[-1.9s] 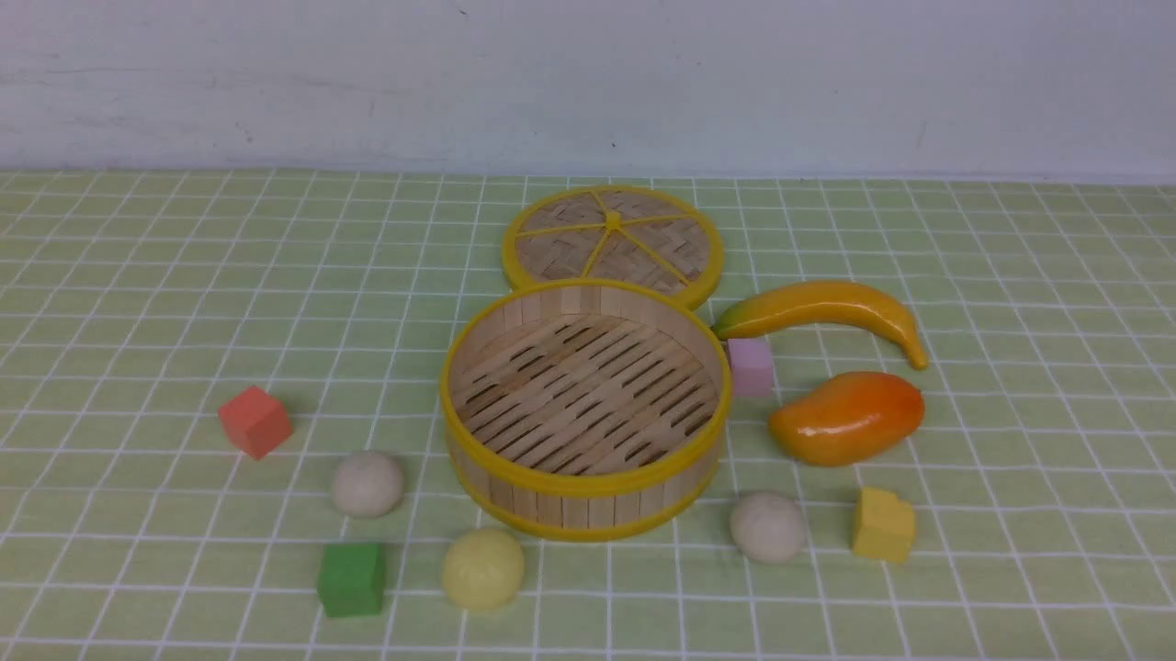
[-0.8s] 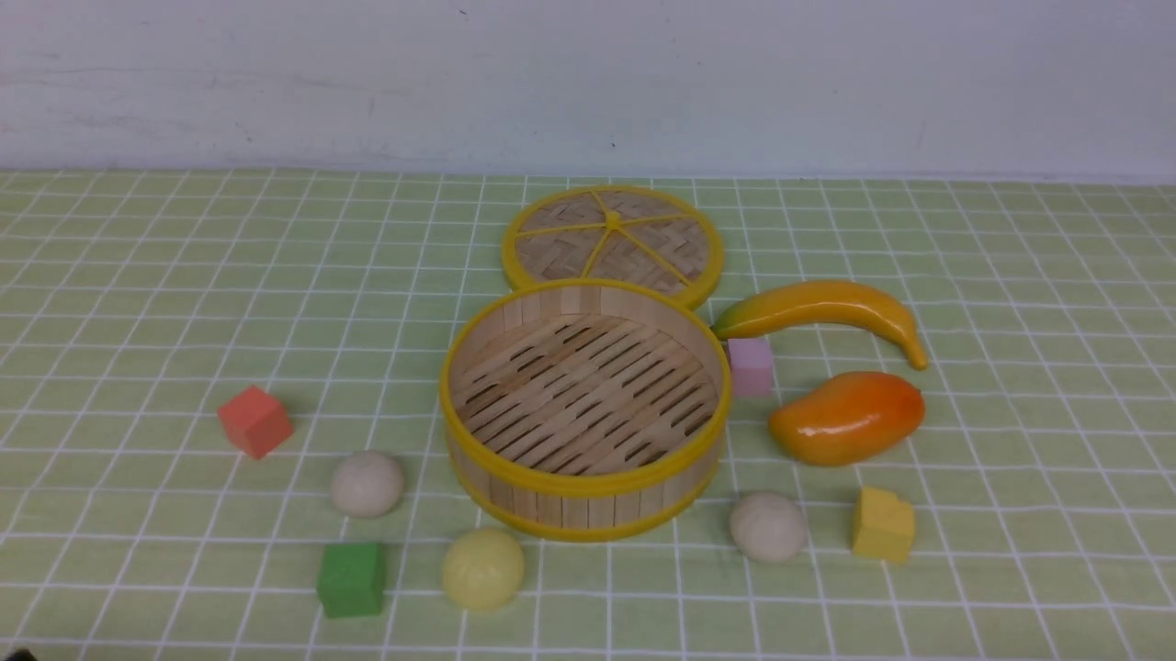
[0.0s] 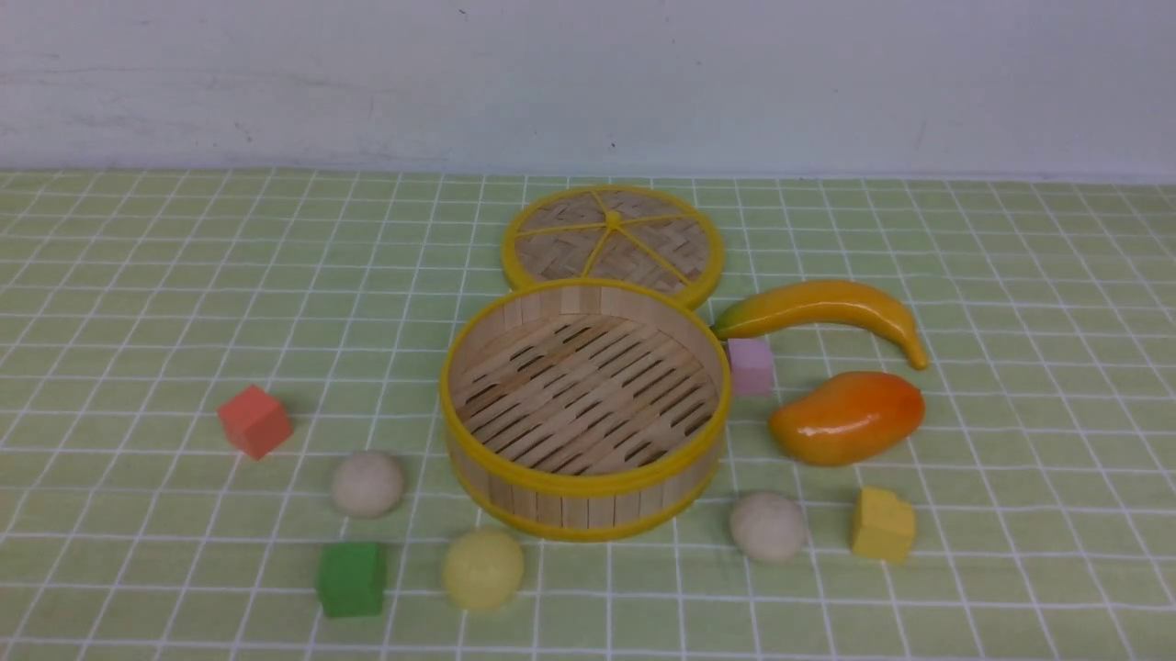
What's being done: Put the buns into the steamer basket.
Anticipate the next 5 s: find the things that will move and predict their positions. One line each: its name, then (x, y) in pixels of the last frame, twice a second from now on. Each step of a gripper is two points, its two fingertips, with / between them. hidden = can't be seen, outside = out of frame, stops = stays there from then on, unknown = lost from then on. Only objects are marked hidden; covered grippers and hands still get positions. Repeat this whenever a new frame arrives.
white bun: (367, 483) (367, 483) (367, 483) (367, 483) (367, 483) (367, 483) (367, 483) (369, 486) (368, 487) (409, 328) (466, 343)
robot's left gripper: outside outside (226, 306)/(267, 287) (351, 386)/(389, 378) (376, 443)/(411, 439) (372, 427)/(407, 424) (375, 421)/(409, 418) (375, 444)/(409, 440) (392, 443)/(396, 442) (402, 289)/(402, 289) (502, 310)/(503, 310)

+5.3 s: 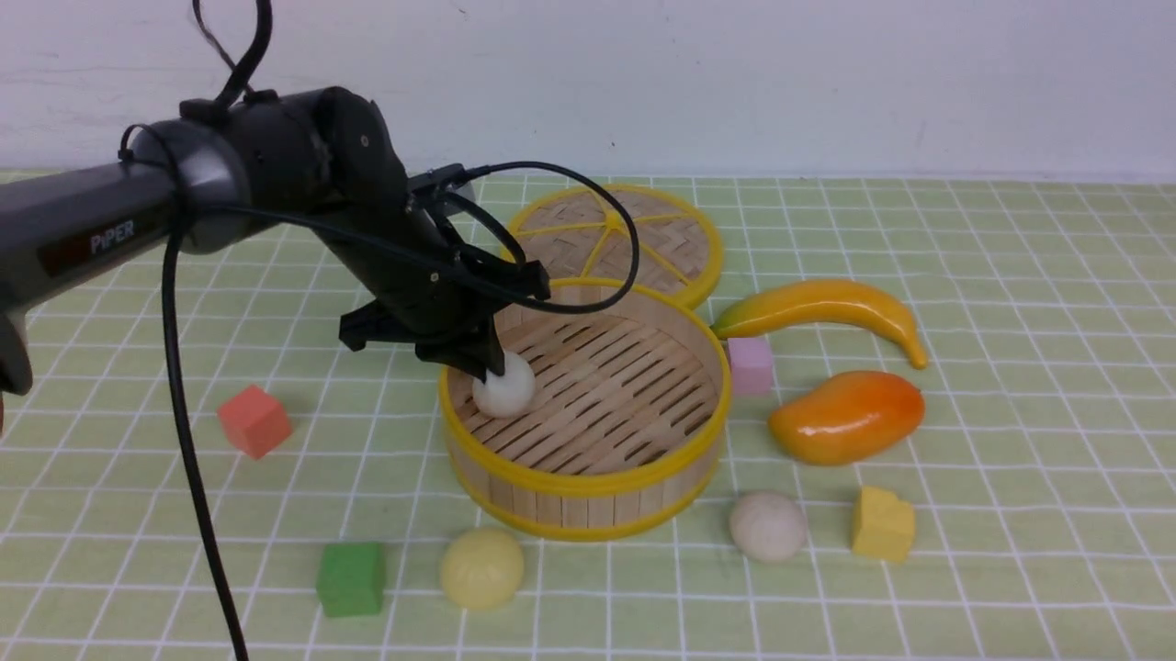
yellow bun: (481, 567) (481, 567) (481, 567) (481, 567) (481, 568) (480, 569) (478, 574) (500, 491) (554, 433) (563, 441) (562, 442)
robot's left gripper: (514, 339)/(518, 338) (481, 336)/(527, 321) (407, 391)/(470, 381) (466, 494)/(528, 501) (502, 516)/(558, 520) (493, 508)/(545, 512) (510, 529)/(523, 530) (515, 477)/(516, 477) (596, 357)/(597, 357) (571, 394)/(607, 392) (480, 183)/(508, 181)

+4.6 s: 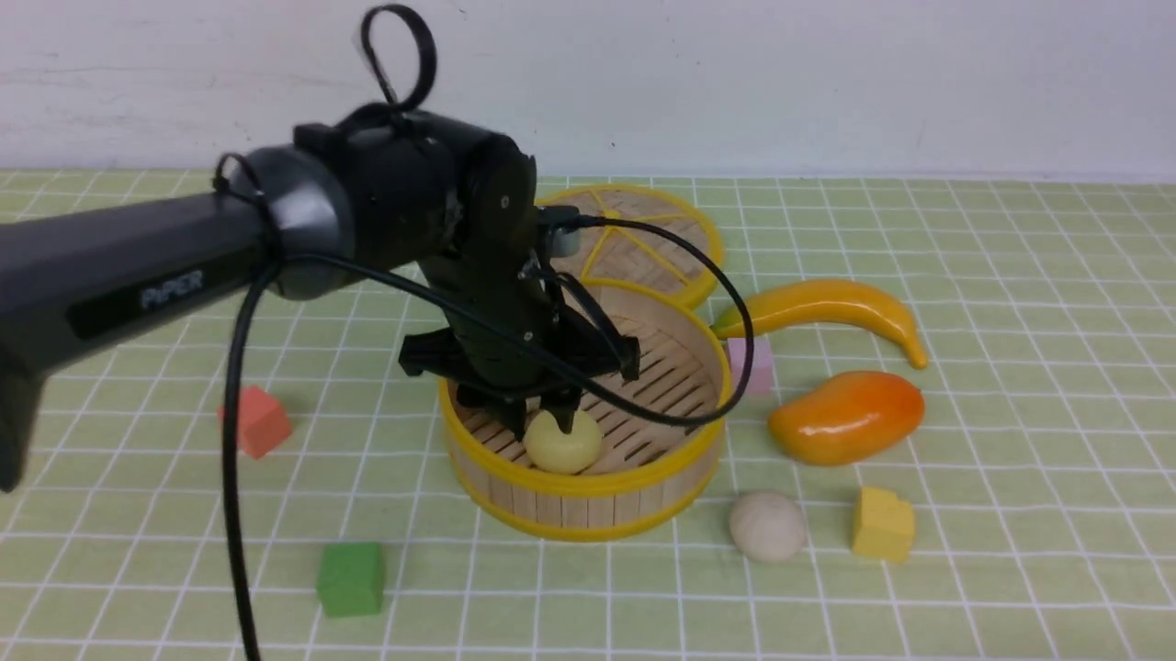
robot's left gripper: (562, 395)/(604, 394) (383, 90)/(399, 87) outside outside outside outside outside outside stops

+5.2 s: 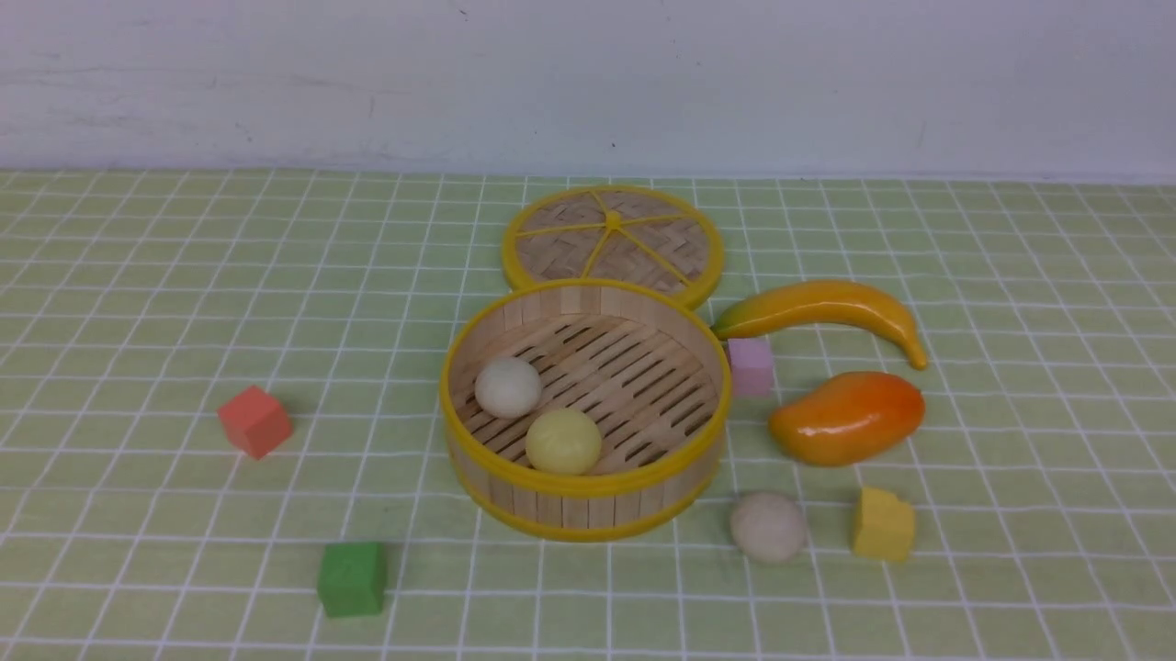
white bun: (768, 525) (768, 525) (768, 525) (768, 525) (768, 525) (770, 528) (760, 410) (657, 341) (620, 383) (613, 395) (612, 395)
robot's right gripper: outside outside (898, 490)/(930, 492) (790, 490)/(826, 475) (751, 510)/(785, 497) (763, 520)/(774, 516) (786, 449)/(789, 448) (646, 290)/(649, 290) (611, 385)/(628, 382) (701, 277)/(761, 262) (1120, 348)/(1134, 345)

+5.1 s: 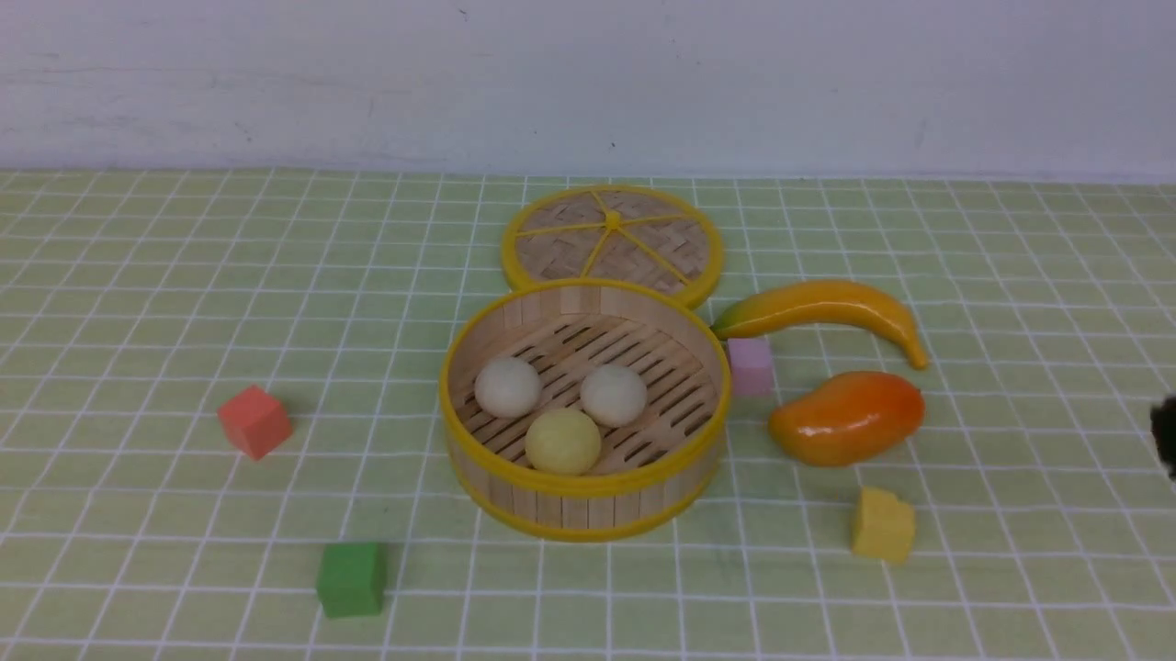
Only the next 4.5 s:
robot's right gripper: (1155, 421)/(1158, 421) outside outside outside outside outside stops

